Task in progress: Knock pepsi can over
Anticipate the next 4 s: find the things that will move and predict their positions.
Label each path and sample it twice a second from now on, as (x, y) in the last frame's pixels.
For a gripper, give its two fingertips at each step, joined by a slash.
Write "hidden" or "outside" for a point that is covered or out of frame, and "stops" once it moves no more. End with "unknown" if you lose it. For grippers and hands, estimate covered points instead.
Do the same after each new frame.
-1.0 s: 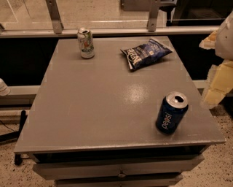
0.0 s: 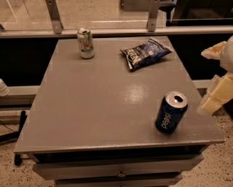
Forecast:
blue Pepsi can: (171, 113) (171, 113) (171, 113) (168, 110) (165, 104) (161, 98) (154, 91) (146, 85) (138, 79)
robot gripper: (200, 111)/(202, 54) (189, 117)/(197, 63) (175, 121)/(185, 71) (167, 121)/(177, 71) (160, 118)/(172, 70) (154, 112)/(167, 67) (157, 109)/(169, 64) (165, 107)/(176, 61) (173, 105)/(182, 58)

